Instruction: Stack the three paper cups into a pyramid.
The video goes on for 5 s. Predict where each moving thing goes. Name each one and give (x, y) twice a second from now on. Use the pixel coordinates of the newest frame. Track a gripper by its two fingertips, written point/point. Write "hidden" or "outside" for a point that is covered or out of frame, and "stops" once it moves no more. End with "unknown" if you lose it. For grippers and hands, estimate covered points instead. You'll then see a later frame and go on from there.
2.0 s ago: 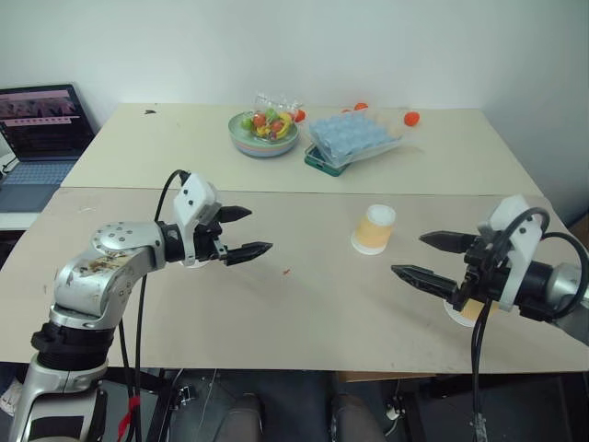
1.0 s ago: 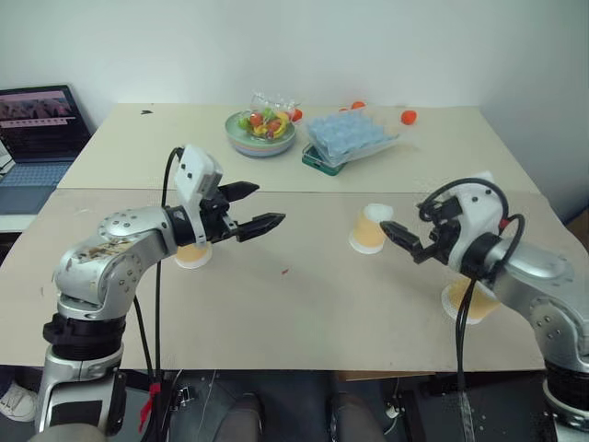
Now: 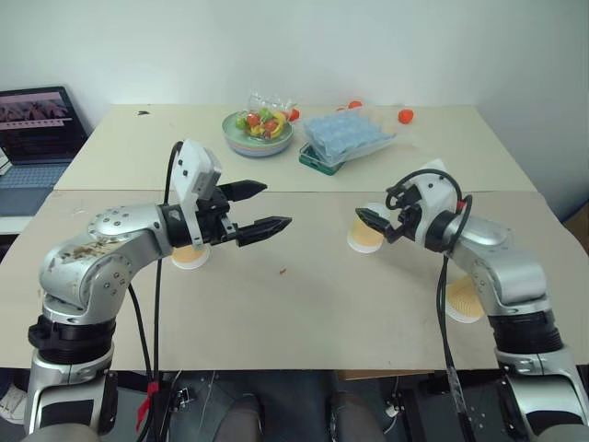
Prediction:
yellow paper cup: (371, 228) (368, 227) (366, 226) (351, 227) (288, 249) (269, 259) stops
left gripper: (293, 219)/(268, 186) (293, 219)/(269, 186) (287, 218)/(264, 185) (259, 215)/(236, 182) (242, 213)/(220, 178) (250, 207)/(228, 170) (259, 207)/(238, 170) (274, 219)/(259, 181) (296, 230)/(288, 191) (314, 237)/(311, 198) (314, 232)/(309, 193)
right gripper: (354, 209)/(387, 191) (353, 215)/(384, 198) (351, 219)/(380, 202) (338, 219)/(364, 204) (273, 244)/(298, 224) (249, 254)/(276, 228) (264, 215)/(291, 202) (353, 210)/(385, 207) (443, 257)/(485, 254) (513, 298)/(561, 299) (476, 291)/(520, 292)

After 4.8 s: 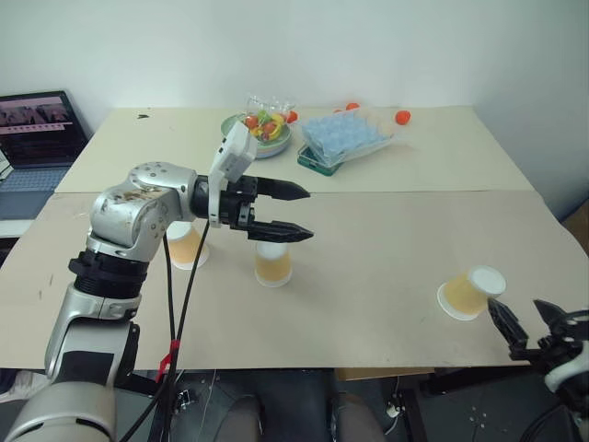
yellow paper cup: (472, 295) (472, 295) (471, 292) (388, 266) (328, 264) (305, 262) (304, 261) (305, 262) stops
left gripper: (315, 234)/(311, 195) (312, 228)/(306, 189) (312, 227)/(305, 188) (297, 221)/(288, 180) (287, 216)/(276, 175) (286, 214)/(272, 173) (287, 212)/(271, 172) (282, 211)/(267, 172) (192, 223)/(169, 194) (134, 245)/(99, 223) (145, 262)/(109, 247)
right gripper: (488, 297)/(533, 300) (458, 282)/(500, 280) (457, 276)/(496, 274) (375, 257)/(407, 243) (314, 258)/(340, 238) (290, 256)/(316, 235) (288, 249)/(312, 228) (329, 234)/(351, 210) (334, 248)/(345, 216) (343, 250)/(350, 217) (357, 244)/(365, 211)

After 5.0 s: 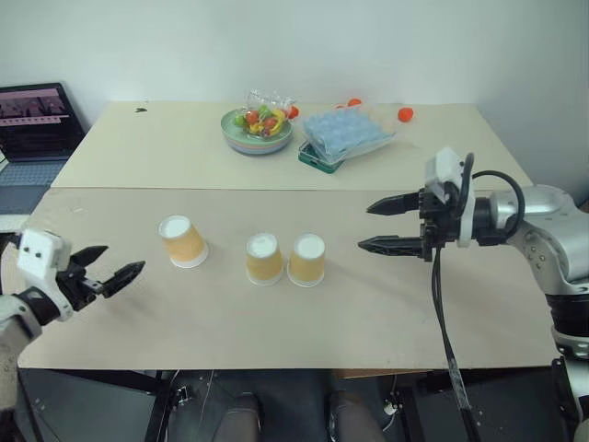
yellow paper cup: (185, 243) (185, 243) (189, 241) (194, 239) (194, 239) (195, 228) (213, 211) (247, 212) (281, 213) (289, 219) (290, 227)
left gripper: (145, 262)/(109, 247) (172, 259)/(137, 246) (197, 247)/(164, 233) (213, 227)/(179, 211) (210, 222)/(182, 210) (208, 213)/(182, 202) (227, 198)/(202, 182) (263, 203)/(243, 180) (298, 208)/(284, 179) (307, 216)/(294, 185) (308, 226)/(296, 192)
right gripper: (357, 244)/(365, 211) (365, 234)/(374, 200) (362, 222)/(373, 187) (354, 212)/(366, 179) (355, 213)/(367, 180) (359, 228)/(371, 193) (366, 243)/(377, 208) (368, 246)/(382, 212) (371, 250)/(387, 216) (372, 248)/(390, 214) (372, 244)/(390, 210)

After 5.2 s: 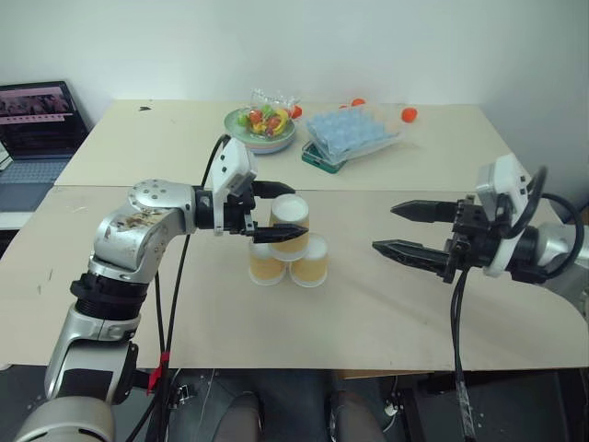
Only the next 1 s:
left gripper: (309, 229)/(296, 191) (326, 205)/(310, 164) (264, 166)/(240, 129)
right gripper: (372, 244)/(389, 210) (371, 242)/(389, 209) (393, 242)/(413, 211)

